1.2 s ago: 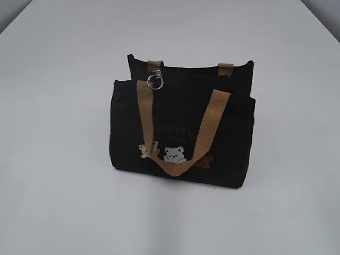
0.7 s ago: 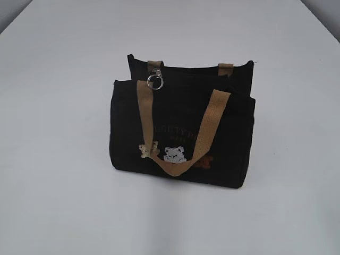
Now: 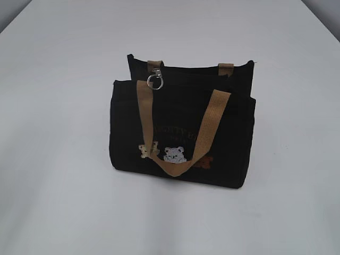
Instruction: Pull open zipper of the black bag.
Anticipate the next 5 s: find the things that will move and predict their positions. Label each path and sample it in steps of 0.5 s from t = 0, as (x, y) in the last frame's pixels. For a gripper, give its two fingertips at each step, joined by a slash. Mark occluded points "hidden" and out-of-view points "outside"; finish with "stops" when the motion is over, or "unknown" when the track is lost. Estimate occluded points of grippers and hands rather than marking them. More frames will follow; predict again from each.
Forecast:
robot's left gripper: outside (77, 78)/(85, 89) (116, 98)/(123, 111) (131, 114)/(132, 116) stops
robot's right gripper: outside outside outside (282, 114)/(291, 102) (176, 90)/(178, 76) (143, 76)/(141, 60) (146, 88)/(142, 73) (150, 87)/(149, 83) (159, 79)/(159, 76) (160, 89)/(171, 71) (160, 90)/(170, 76)

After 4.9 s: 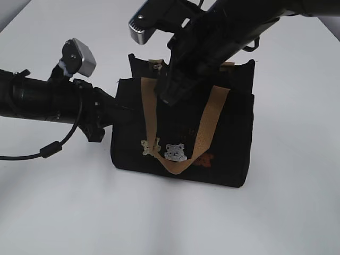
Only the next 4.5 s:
black tote bag with tan straps: (184, 122) (185, 122) (192, 123) stops
metal ring zipper pull: (159, 76) (161, 76) (191, 68) (231, 79) hidden hidden hidden hidden hidden hidden
robot's left gripper: (132, 113)/(133, 115) (132, 113)/(133, 115) (136, 112)/(137, 115) (134, 113)/(135, 115) (104, 103)/(117, 108) (12, 101)/(28, 105) outside stops
robot's right gripper: (160, 93)/(171, 75) (166, 83)/(166, 83) (208, 69)/(208, 69) (283, 97)/(283, 97) (268, 104)/(286, 100) outside outside stops

